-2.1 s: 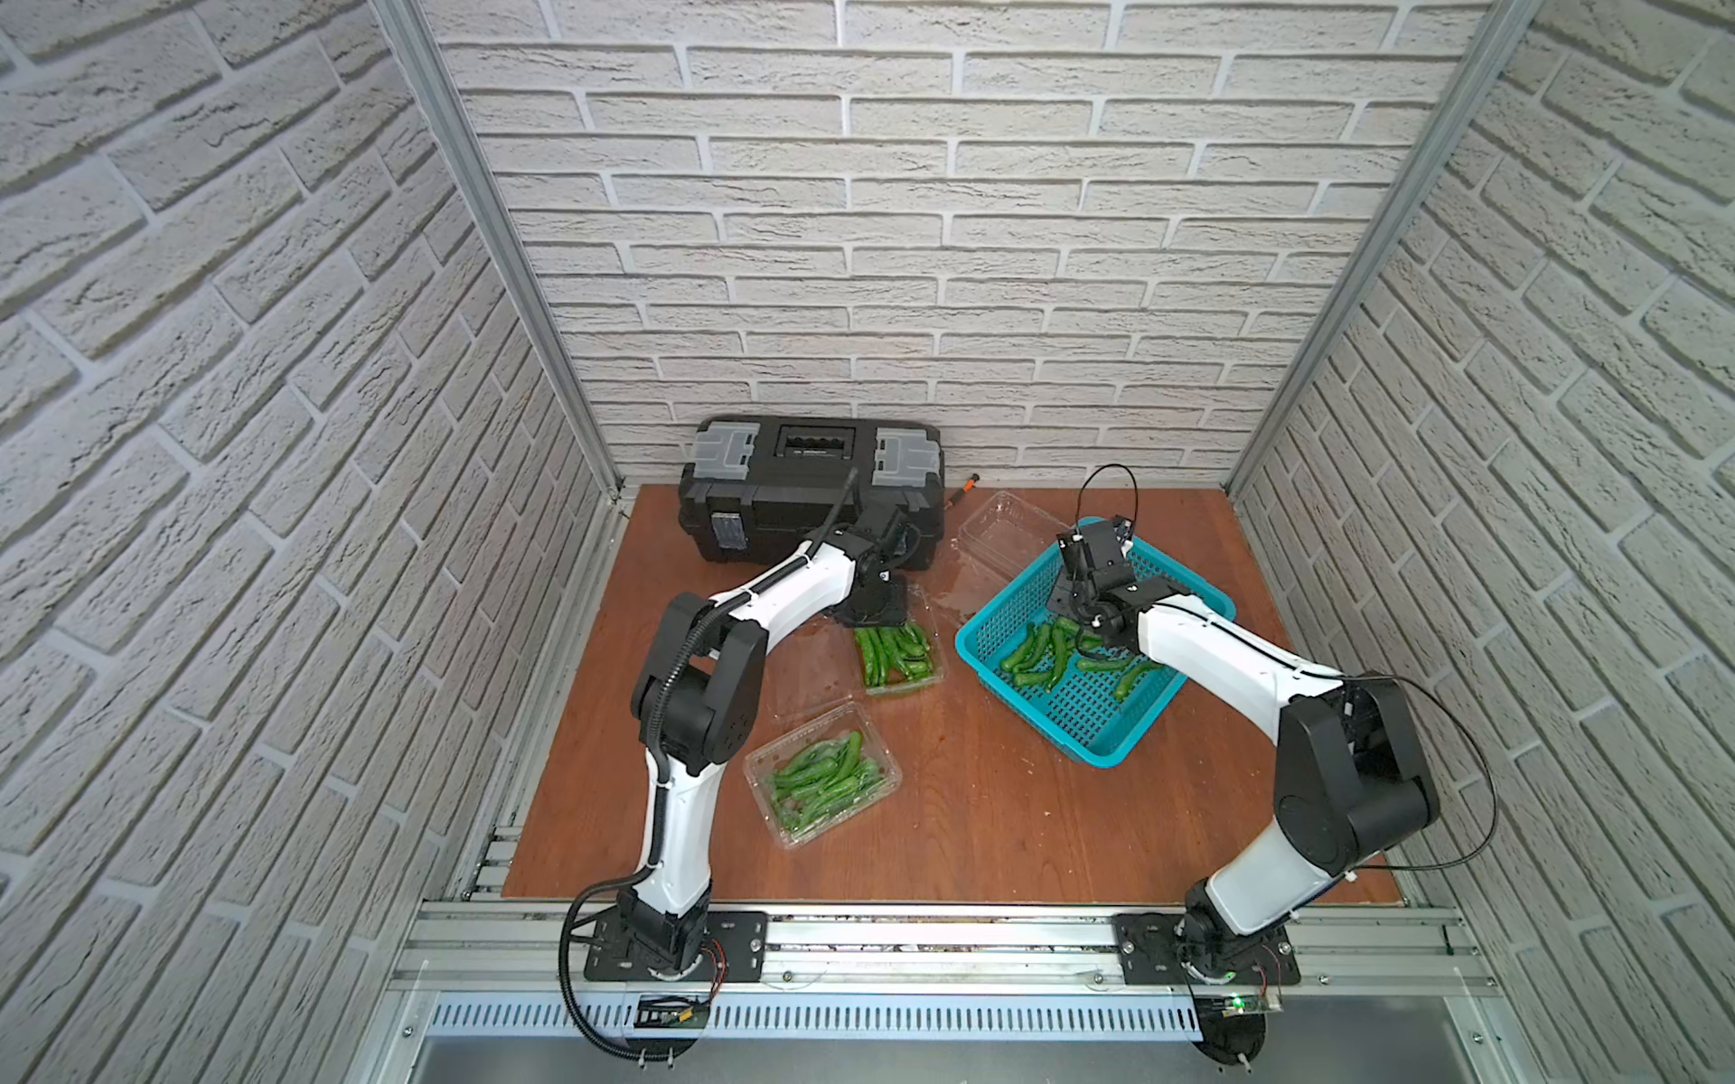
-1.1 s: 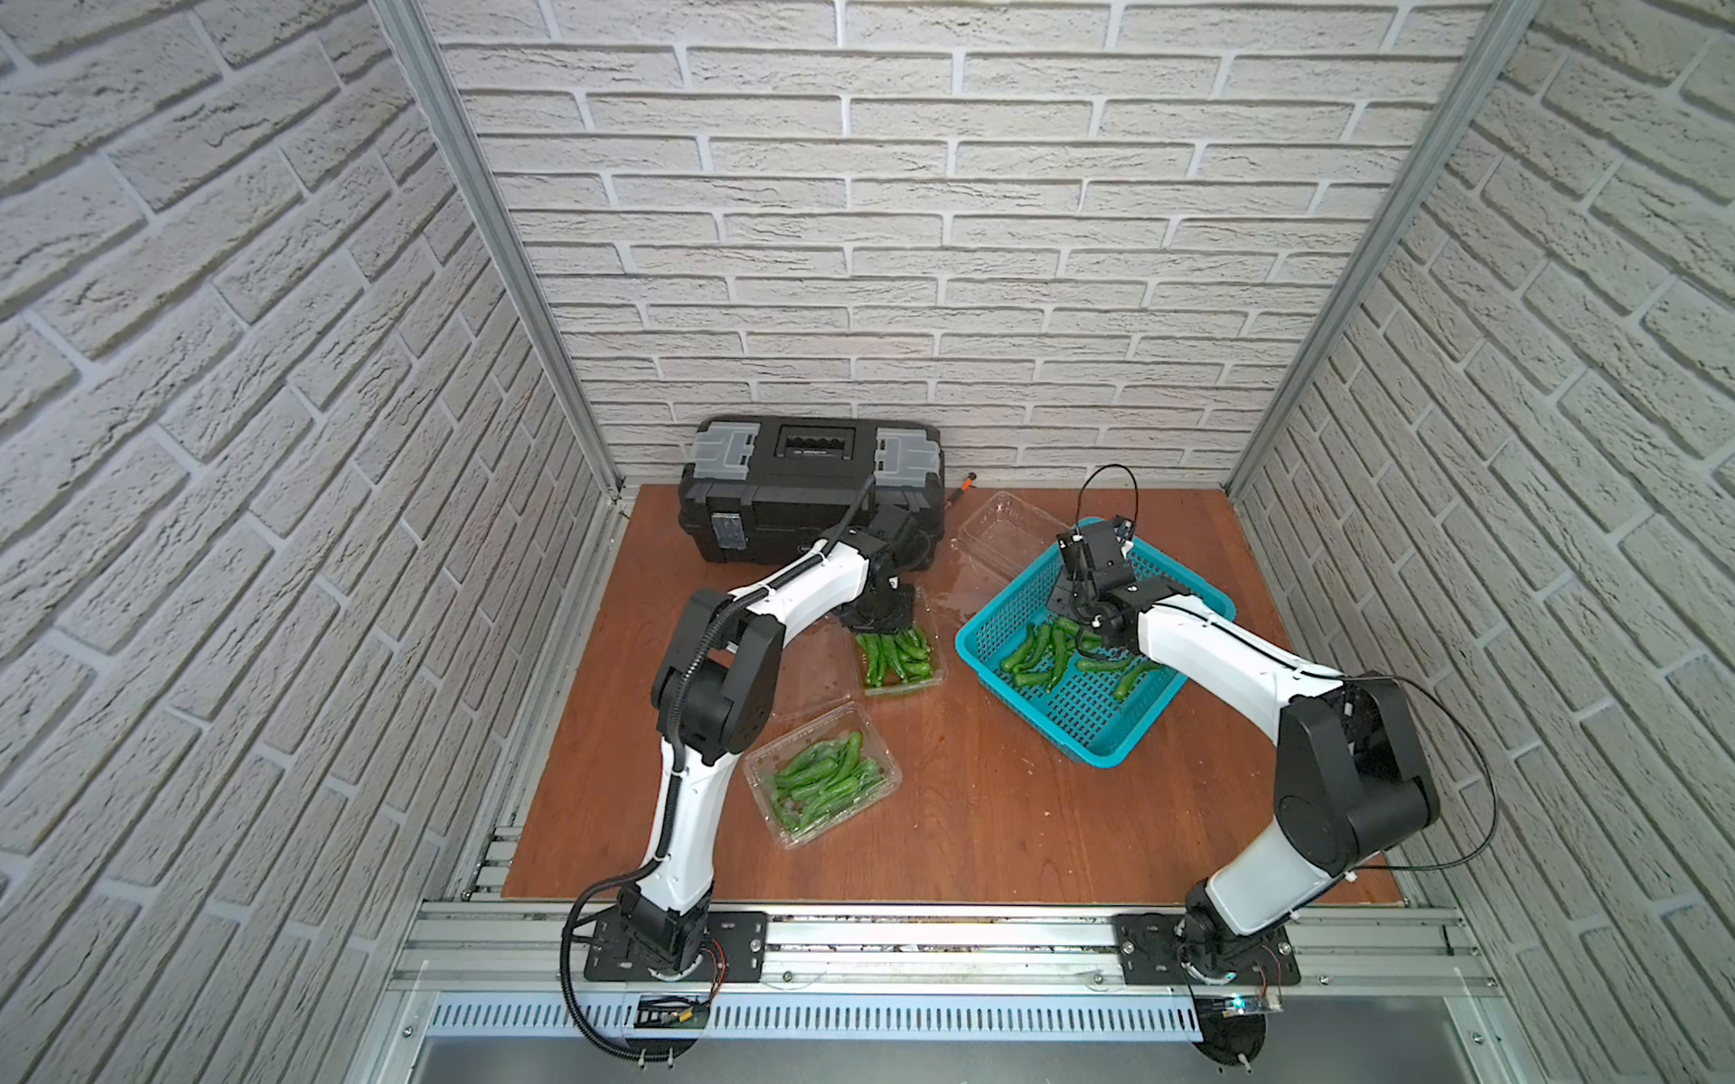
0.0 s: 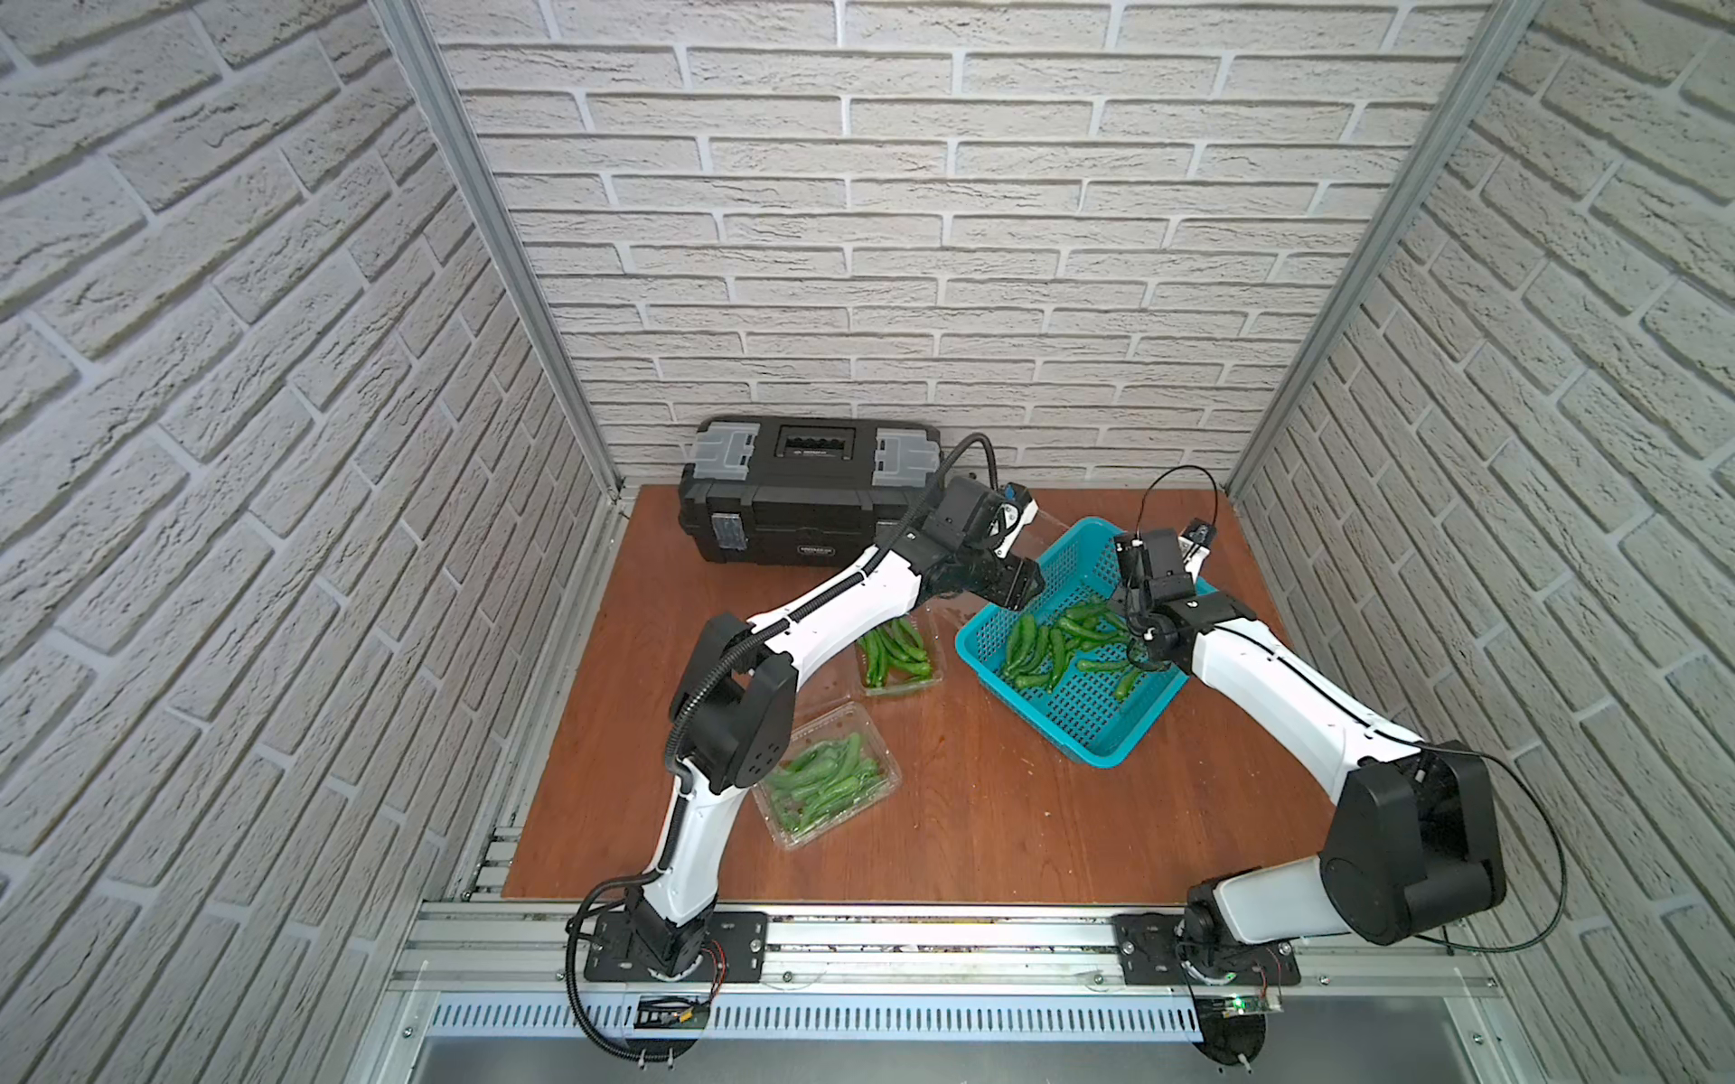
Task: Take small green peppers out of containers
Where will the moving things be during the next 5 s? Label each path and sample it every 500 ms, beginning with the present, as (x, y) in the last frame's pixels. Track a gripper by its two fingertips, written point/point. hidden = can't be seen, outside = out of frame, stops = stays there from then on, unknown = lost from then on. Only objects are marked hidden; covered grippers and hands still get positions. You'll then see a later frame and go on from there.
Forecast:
small green pepper: (867, 648) (867, 648) (867, 648) (868, 648) (872, 645) (872, 644) (870, 642) (870, 642) (876, 637) (989, 518) (1060, 653)
left gripper: (1019, 610)/(1038, 599) (868, 598)/(887, 587) (808, 595)/(827, 584) (808, 597)/(827, 586) (815, 603)/(831, 590) (818, 604)/(836, 592) (821, 604)/(840, 593) (821, 604)/(840, 593) (821, 604)/(840, 593) (846, 599)/(865, 588) (867, 618)/(892, 615)
right gripper: (1136, 656)/(1158, 661) (964, 644)/(983, 655) (895, 645)/(914, 656) (895, 653)/(914, 661) (895, 653)/(914, 661) (889, 653)/(906, 664) (881, 653)/(897, 667) (881, 653)/(895, 664) (884, 645)/(895, 653) (984, 572)/(995, 575) (1076, 648)/(1098, 653)

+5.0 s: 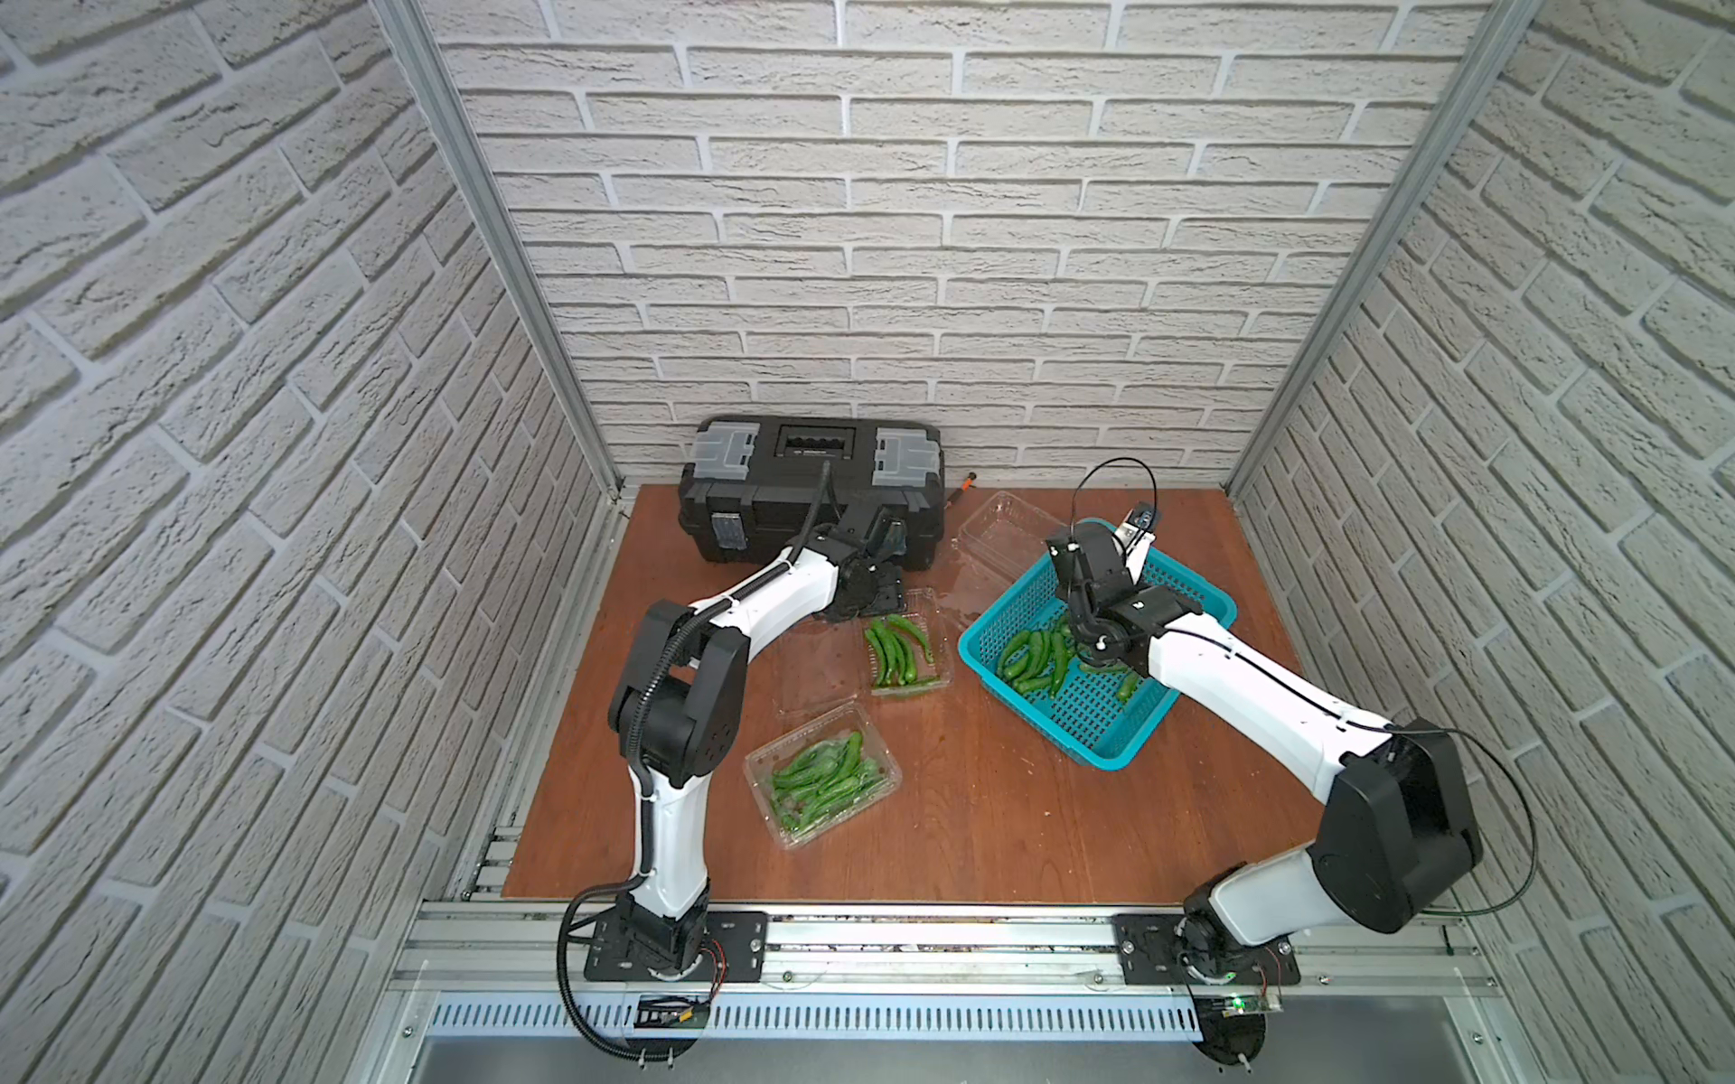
left gripper: (867, 618)/(892, 615) (878, 618)/(904, 618) (896, 625)/(920, 625) (889, 642)/(914, 645) (889, 642)/(914, 645) (885, 647)/(909, 649) (885, 649)/(907, 651) (890, 649)/(903, 649) (908, 632)/(920, 631) (976, 623)/(992, 618) (964, 606)/(983, 597)

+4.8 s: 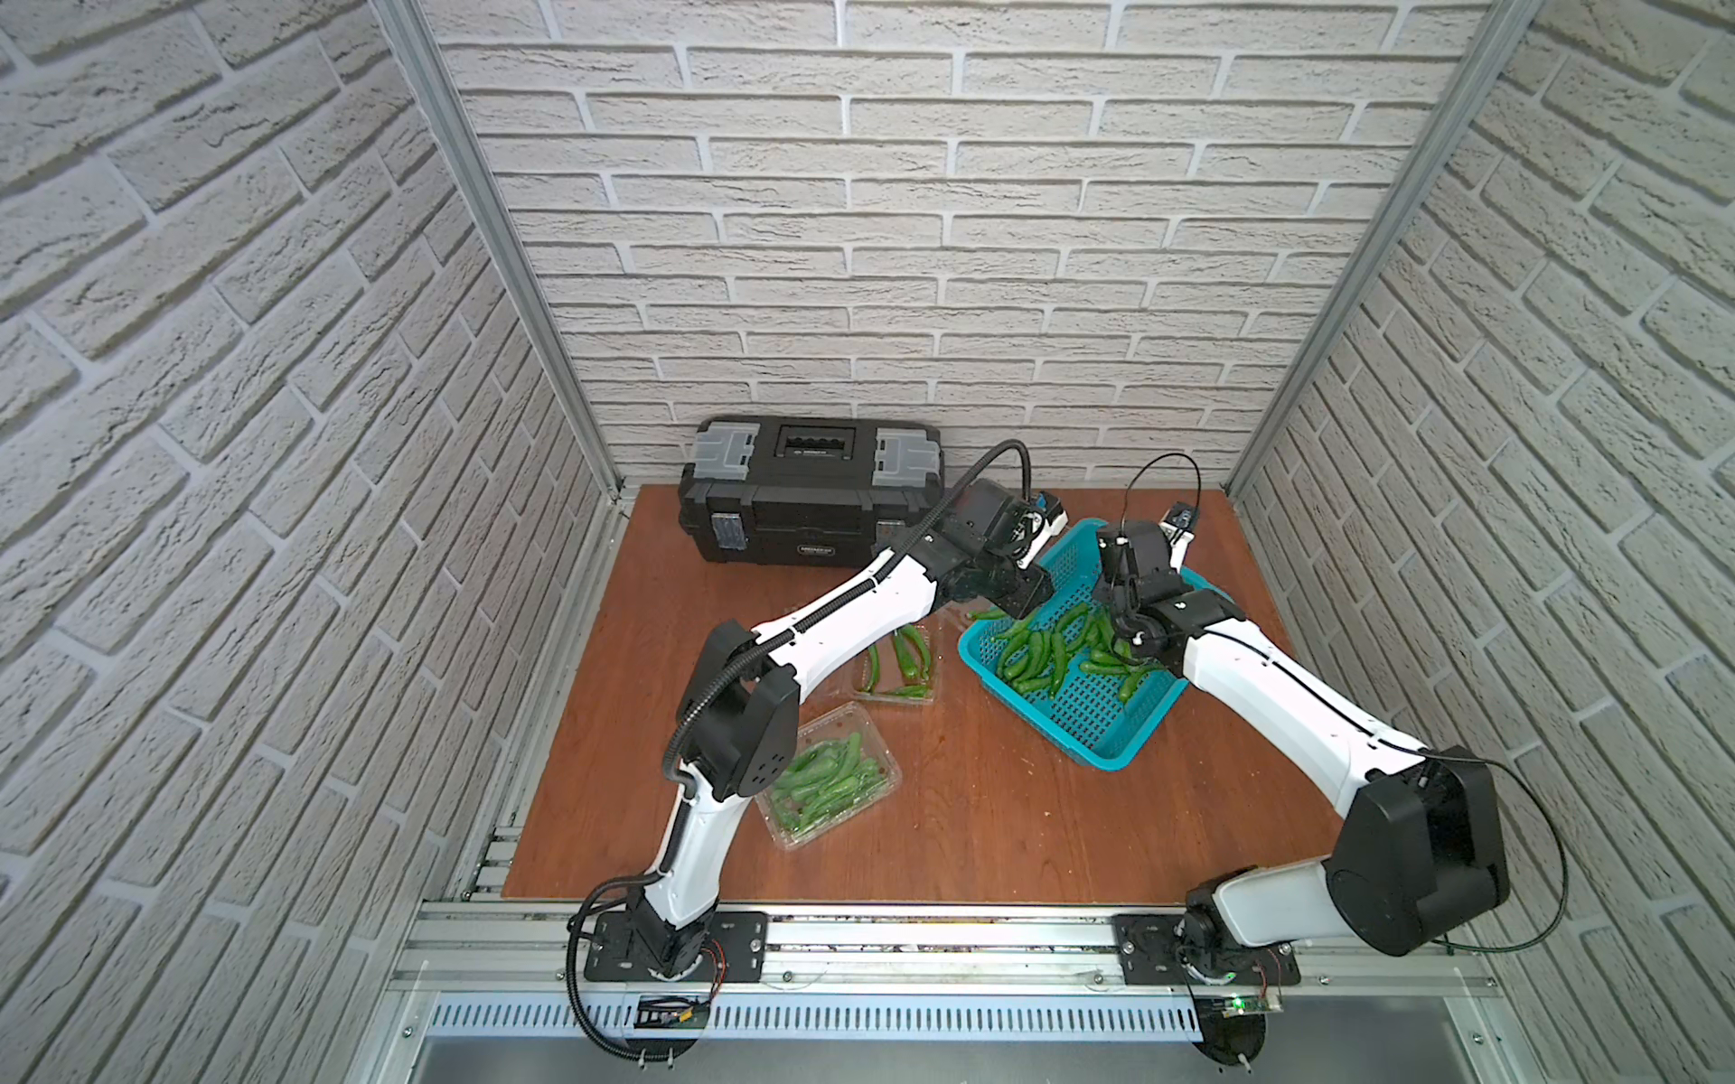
small green pepper: (873, 659) (873, 659) (873, 659) (875, 660) (878, 663) (879, 664) (881, 664) (881, 664) (884, 667) (891, 649) (926, 632)
left gripper: (1017, 618)/(1036, 610) (885, 589)/(904, 577) (827, 593)/(846, 582) (824, 604)/(843, 593) (824, 604)/(843, 593) (851, 619)/(873, 613) (884, 637)/(911, 637) (876, 648)/(903, 650) (884, 656)/(897, 659) (896, 639)/(908, 640) (930, 623)/(943, 621)
right gripper: (1122, 645)/(1144, 650) (973, 631)/(993, 641) (894, 649)/(913, 660) (884, 666)/(901, 676) (888, 669)/(902, 677) (965, 661)/(981, 668) (1060, 650)/(1079, 656) (1055, 653)/(1076, 659) (1055, 653)/(1076, 659) (1061, 650)/(1082, 656) (1076, 647)/(1097, 653)

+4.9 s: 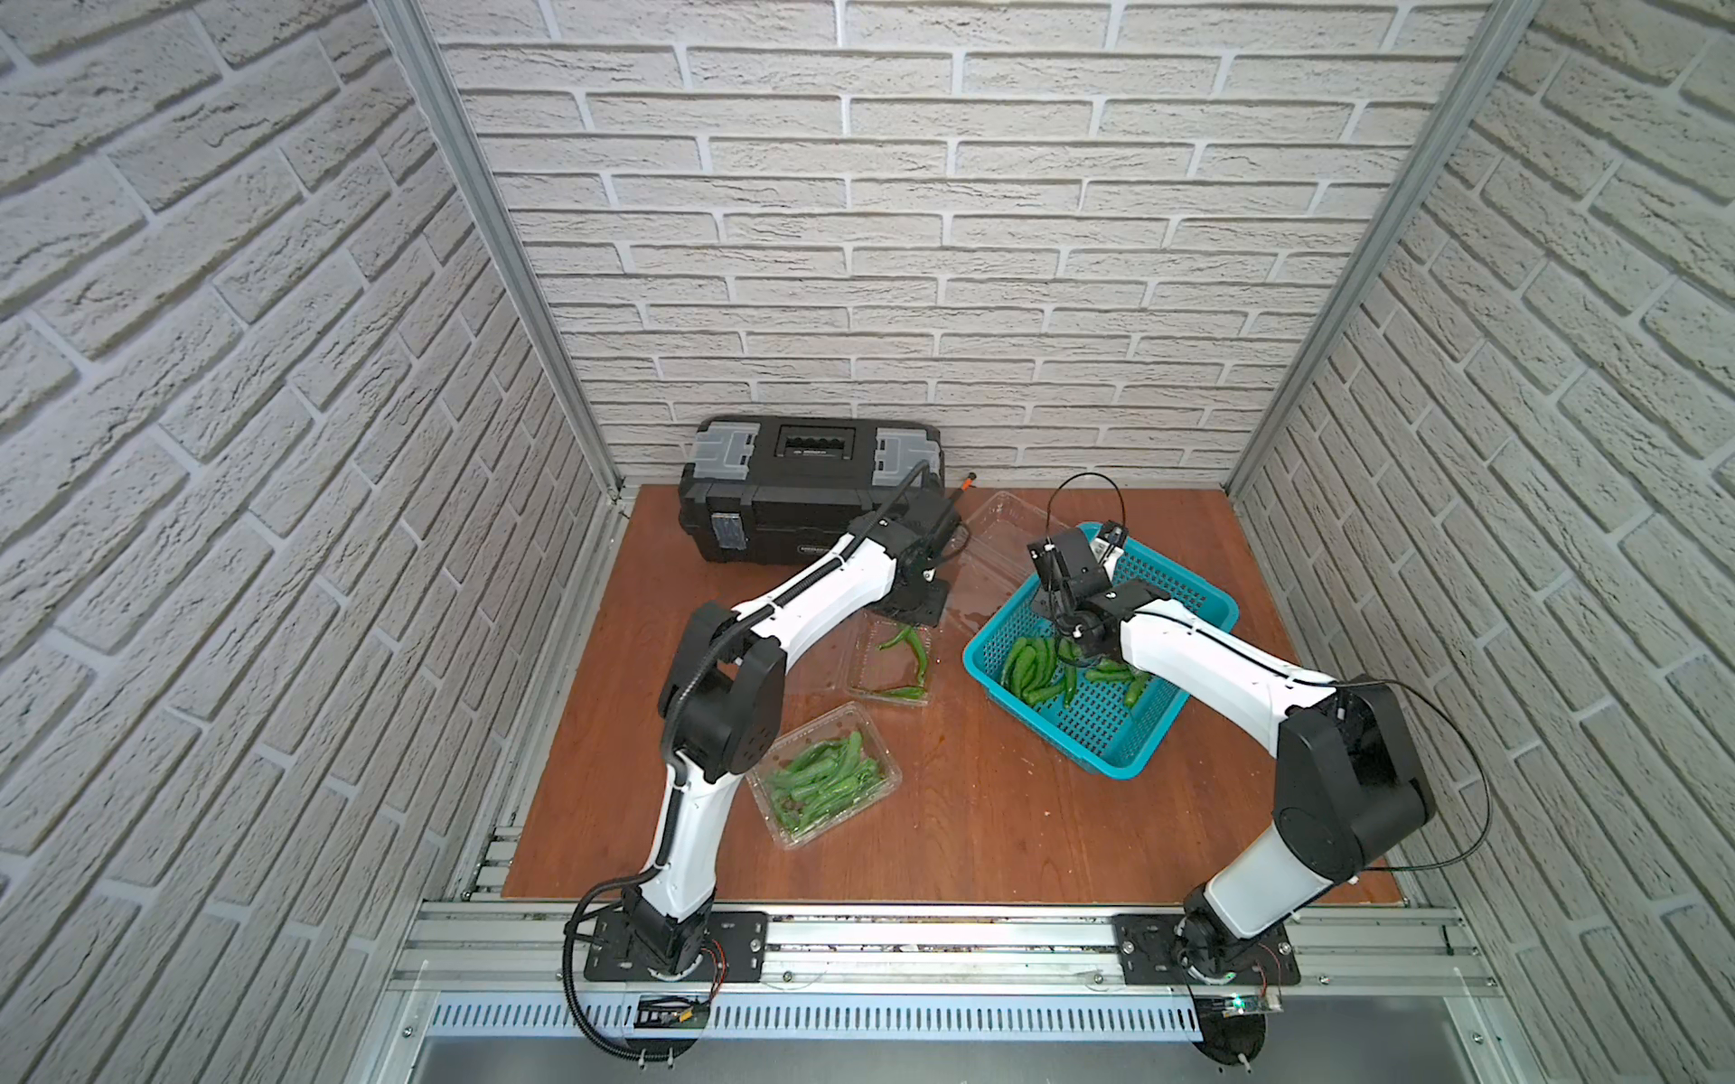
small green pepper: (897, 634) (1041, 623) (1044, 659) stops
small green pepper: (916, 656) (916, 656) (916, 656) (916, 656) (918, 658) (919, 662) (970, 647) (1054, 629) stops
left gripper: (905, 626)/(916, 626) (1030, 610)/(1049, 599) (867, 558)/(892, 547) (839, 580)/(860, 566) (821, 593)/(840, 577) (830, 597)/(850, 582) (870, 619)/(892, 608) (910, 661)/(933, 653) (906, 687)/(928, 679) (902, 690)/(918, 684) (915, 667)/(927, 660)
right gripper: (1065, 648)/(1087, 653) (1117, 645)/(1139, 650) (998, 599)/(1019, 604) (935, 631)/(955, 638) (901, 655)/(918, 662) (904, 661)/(919, 667) (959, 640)/(973, 645) (1055, 619)/(1071, 624) (1071, 637)/(1093, 642) stops

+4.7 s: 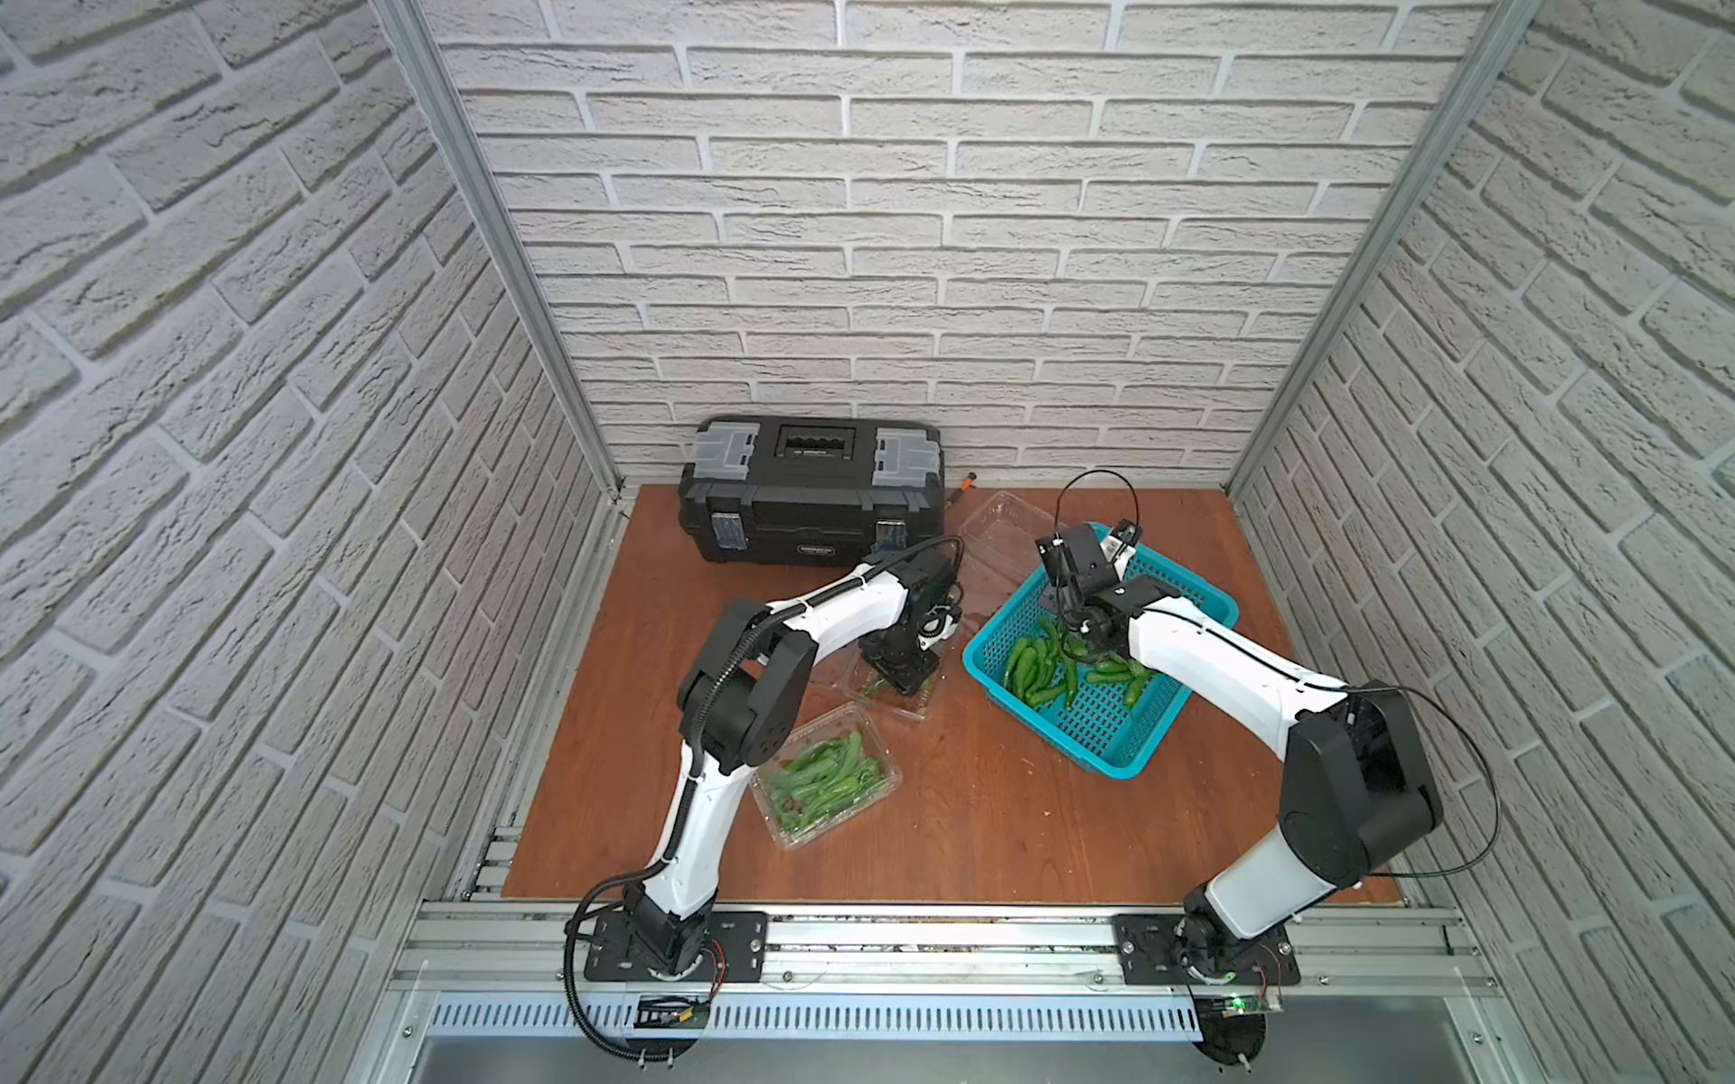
clear plastic clamshell container: (862, 661) (862, 657) (862, 653) (862, 653) (862, 653) (862, 653) (862, 653) (867, 653) (865, 653) (792, 650) (772, 643)
small green pepper: (892, 688) (920, 650) (949, 612) (1063, 645) hidden (1063, 645) (1063, 645) hidden hidden hidden hidden
left gripper: (900, 691)/(914, 686) (924, 650)/(937, 644) (949, 610)/(960, 602) (930, 621)/(949, 607) (865, 634)/(884, 629) (840, 659)/(859, 653) (840, 650)/(859, 645) (876, 664)/(895, 659) (867, 669)/(884, 669) (797, 669)/(811, 669) (855, 733)/(876, 724)
right gripper: (1071, 637)/(1093, 642) (1075, 635)/(1097, 641) (1079, 634)/(1101, 640) (1120, 640)/(1141, 645) (927, 653)/(943, 667) (897, 705)/(916, 721) (892, 688)/(911, 705) (989, 626)/(1011, 631) (989, 634)/(1011, 640) (979, 634)/(1000, 640) (973, 636)/(995, 642)

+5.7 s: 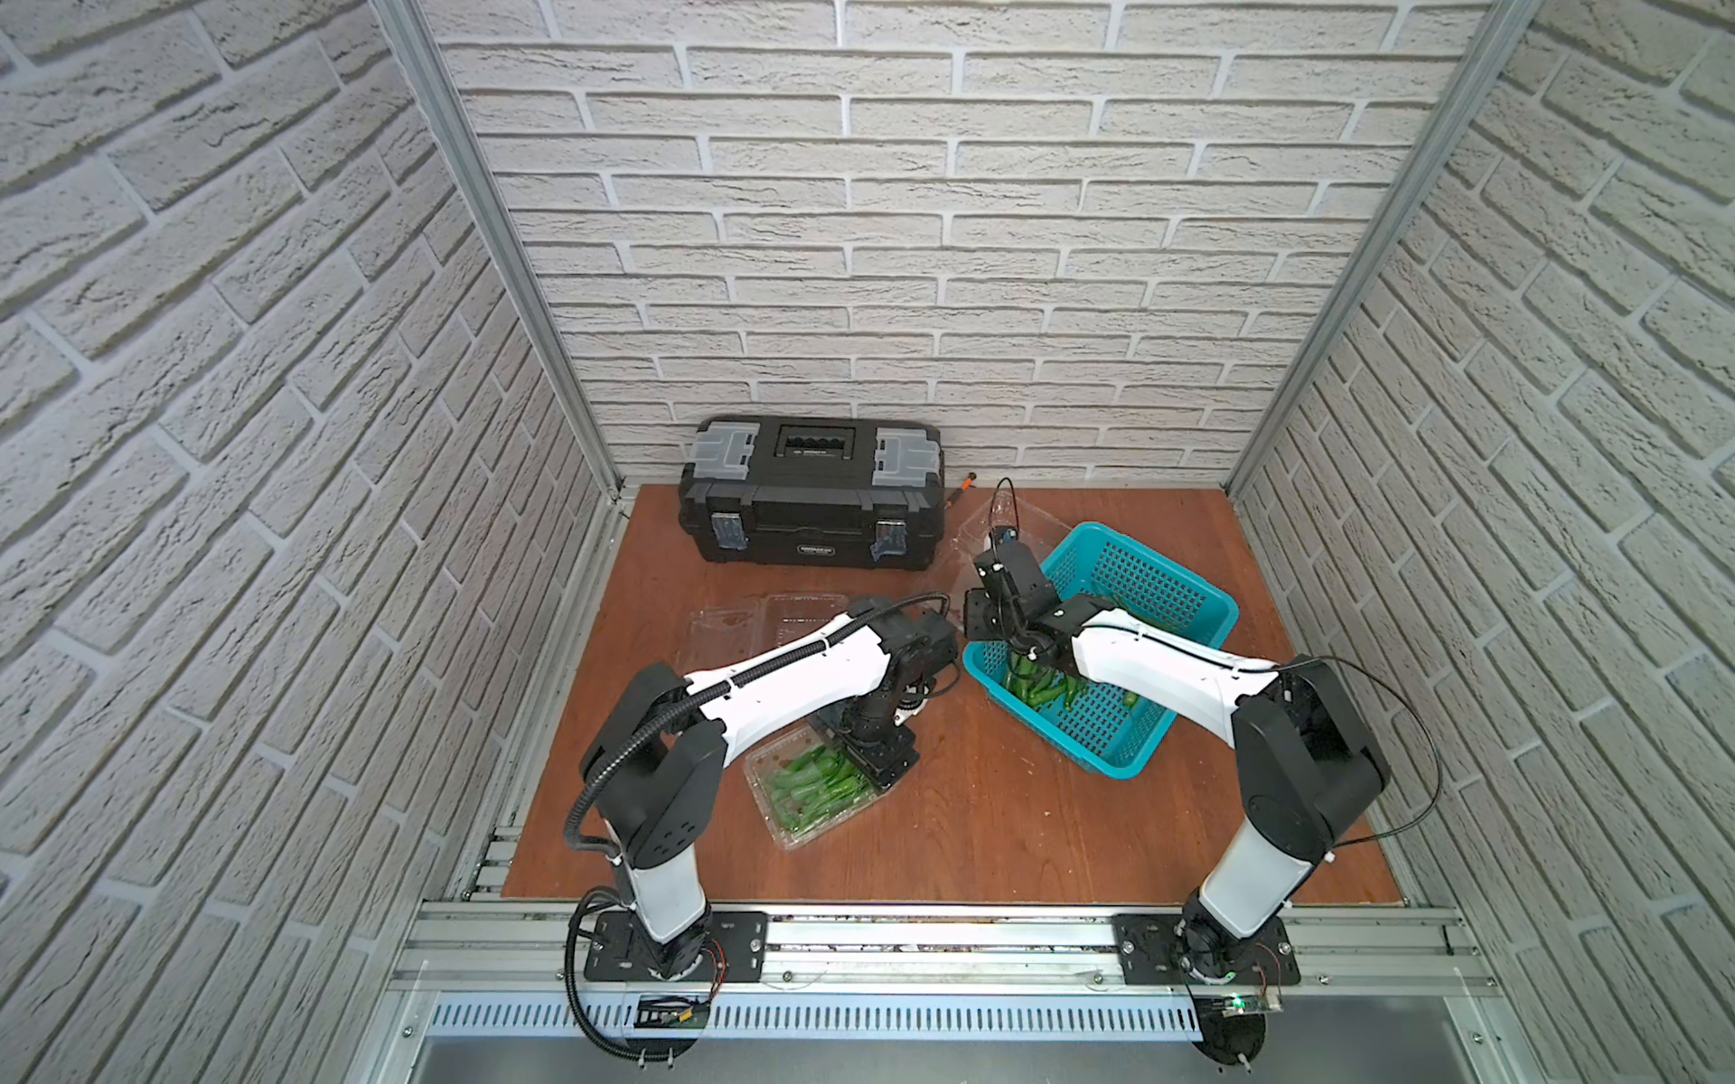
clear clamshell container of green peppers: (821, 775) (821, 775) (819, 775) (805, 773) (799, 775) (797, 778) (795, 782) (823, 779) (867, 768) (881, 735) (870, 696)
left gripper: (878, 789)/(903, 775) (877, 795)/(901, 781) (875, 797)/(899, 783) (872, 783)/(894, 770) (850, 773)/(873, 759) (817, 766)/(841, 750) (783, 759)/(810, 741) (793, 747)/(819, 730) (829, 731)/(853, 718) (847, 701)/(869, 690) (865, 653)/(886, 642)
right gripper: (968, 637)/(989, 642) (968, 637)/(989, 642) (968, 637)/(989, 642) (968, 637)/(989, 642) (945, 655)/(967, 662) (907, 685)/(930, 696) (869, 714)/(893, 729) (875, 717)/(900, 734) (910, 710)/(937, 726) (933, 731)/(959, 745) (922, 696)/(946, 710)

